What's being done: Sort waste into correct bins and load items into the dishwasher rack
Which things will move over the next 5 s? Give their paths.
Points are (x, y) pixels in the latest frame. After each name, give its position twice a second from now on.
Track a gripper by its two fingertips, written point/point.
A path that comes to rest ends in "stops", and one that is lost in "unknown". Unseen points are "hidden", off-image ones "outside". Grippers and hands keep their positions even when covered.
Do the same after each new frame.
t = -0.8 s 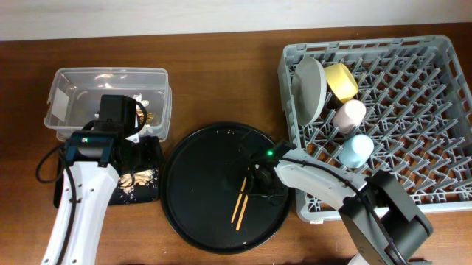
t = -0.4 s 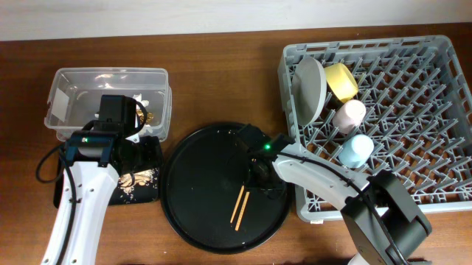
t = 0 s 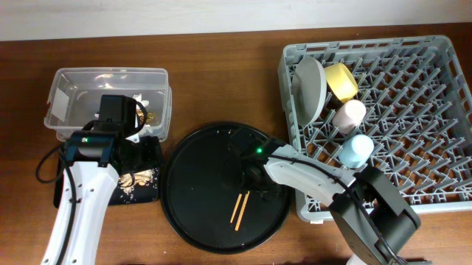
wooden chopstick: (249, 190) (260, 191) (302, 168) (306, 168) hidden (305, 169) stops
wooden chopstick: (243, 183) (234, 181) (226, 179) (225, 179) (225, 179) (257, 161) (316, 150) (308, 155) (303, 158) stops
robot's left gripper: (128, 165)/(157, 157) (128, 166)/(157, 157) (128, 166)/(157, 157) (128, 166)/(157, 158) (127, 166)/(157, 157) (127, 166)/(157, 158) (128, 166)/(158, 158) (127, 163)/(160, 154) (141, 177)/(180, 176) (131, 191)/(173, 193) (132, 192)/(173, 193)
robot's right gripper: (247, 189)/(266, 189) (261, 192)/(261, 192) (313, 151)/(313, 151) (272, 133)/(288, 130) (224, 179)/(241, 176) (255, 161)/(255, 161) (315, 143)/(317, 143) (306, 140)/(322, 139) (325, 155)/(359, 154) (335, 171)/(375, 168) (337, 159)/(380, 154)

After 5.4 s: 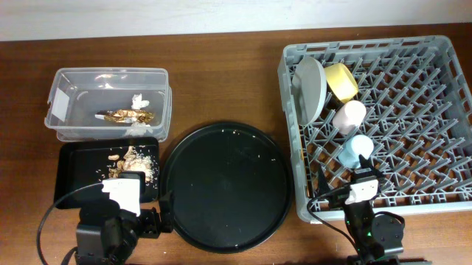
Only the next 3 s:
robot's left gripper: (132, 192)/(173, 193) (132, 192)/(173, 193) (122, 174)/(162, 171) (124, 170)/(162, 168) stops

